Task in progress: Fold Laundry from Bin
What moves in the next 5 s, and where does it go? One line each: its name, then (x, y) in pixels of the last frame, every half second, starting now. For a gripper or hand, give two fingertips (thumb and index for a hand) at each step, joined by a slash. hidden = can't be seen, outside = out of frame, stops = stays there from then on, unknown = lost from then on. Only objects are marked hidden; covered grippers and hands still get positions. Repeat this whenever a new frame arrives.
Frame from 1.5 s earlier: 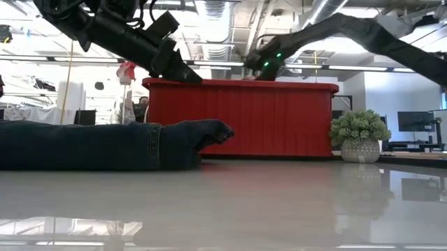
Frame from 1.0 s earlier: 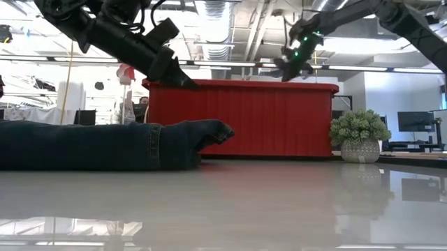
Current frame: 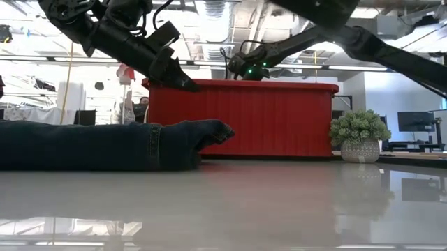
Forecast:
light blue jeans: hidden hidden hidden hidden hidden hidden (234, 91) (242, 56) (297, 38) (332, 42) (356, 94)
hand on the right: outside outside outside outside (233, 29)/(255, 27) (230, 105)/(281, 84) outside outside outside outside outside
robot's left gripper: (198, 90)/(201, 89) (196, 95)/(198, 95) (199, 91)/(200, 91) (202, 85)/(203, 85) (202, 88)/(203, 86) (202, 87)/(204, 86) (202, 88)/(203, 87) (204, 83)/(205, 83) (204, 83)/(205, 83) (203, 86)/(205, 83) (194, 101)/(195, 98)
robot's right gripper: (226, 121)/(232, 118) (257, 83)/(258, 83) (271, 93)/(274, 93) (235, 71)/(242, 74) (203, 115)/(210, 114) (211, 130)/(212, 129) (223, 50)/(223, 51) outside outside outside outside

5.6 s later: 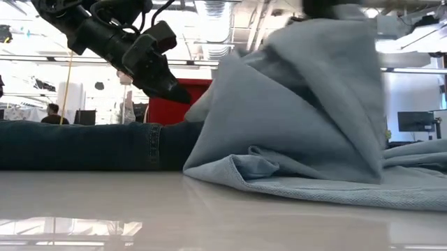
light blue jeans: (321, 132) (332, 125) (328, 122) (335, 131) (332, 137) (332, 143) (314, 117) (244, 106) (216, 107) (213, 108) (212, 110)
robot's left gripper: (192, 101)/(192, 98) (198, 92)/(197, 89) (220, 51)/(220, 45) (278, 51)/(284, 45) (311, 74)/(322, 68) (290, 113)/(290, 113) (239, 27)/(239, 27) (106, 104)/(105, 103) outside (80, 85)/(78, 70) (94, 91)/(90, 71)
robot's right gripper: (359, 18)/(358, 21) outside/(417, 28) outside outside outside/(439, 3) (416, 2)/(409, 10) (371, 44)/(376, 50) (319, 73)/(327, 80) (272, 76)/(278, 94) (270, 64)/(279, 85) (270, 66)/(278, 86)

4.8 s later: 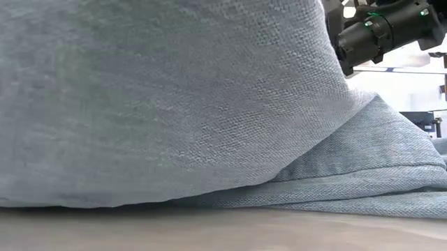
light blue jeans: (213, 108) (210, 113) (206, 117) (210, 115) (206, 117) (234, 101) (230, 105) (227, 109) (225, 113) (224, 112) (235, 105)
robot's left gripper: (86, 99)/(84, 80) (110, 87)/(106, 76) outside outside outside outside outside outside outside (232, 6)/(231, 5) outside
robot's right gripper: (270, 66)/(279, 86) (270, 66)/(279, 86) (261, 16)/(266, 42) (207, 23)/(208, 25) (303, 76)/(303, 76) (392, 95)/(392, 95) (341, 95)/(341, 96) (335, 76)/(337, 83) (333, 103)/(338, 113) (298, 82)/(298, 83) (304, 1)/(304, 2)

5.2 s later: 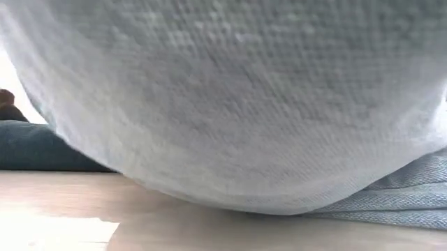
light blue jeans: (241, 101) (237, 104) (233, 107) (234, 106) (244, 102) (241, 105) (235, 109) (231, 113) (236, 115) (241, 117) (239, 118)
robot's left gripper: outside outside outside outside outside outside (270, 4)/outside (230, 15)/outside outside (247, 35)/(240, 10) (233, 48)/(219, 12)

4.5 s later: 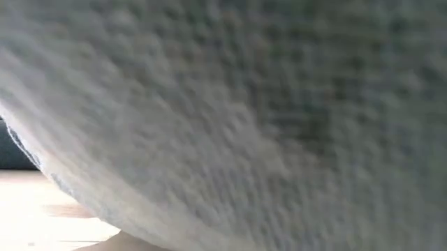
light blue jeans: (241, 117) (239, 118) (237, 120) (240, 117) (244, 116) (246, 112) (264, 109) (311, 105) (331, 114) (325, 111) (310, 110)
robot's left gripper: (247, 35)/(240, 10) (233, 48)/(219, 12) (207, 26)/outside (226, 23)/outside (240, 37)/outside (235, 68)/(240, 29) (243, 46)/(243, 45) (233, 2)/(233, 2) outside outside outside
robot's right gripper: outside outside (299, 30)/(298, 31) (291, 45)/(291, 46) (289, 58)/(289, 60) (290, 63)/(290, 65) (297, 28)/(297, 33) outside (329, 1)/(328, 9) outside/(296, 8) (277, 33)/(271, 55)

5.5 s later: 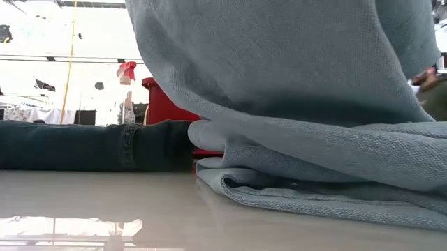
light blue jeans: (307, 108) (297, 113) (291, 115) (290, 115) (290, 119) (290, 126) (290, 133) (282, 136) (268, 136) (254, 136) (251, 136)
robot's right gripper: (260, 29)/(249, 53) outside/(262, 11) (266, 8)/(251, 35) (242, 14)/(228, 41) outside outside outside outside outside (194, 6)/(194, 7) outside

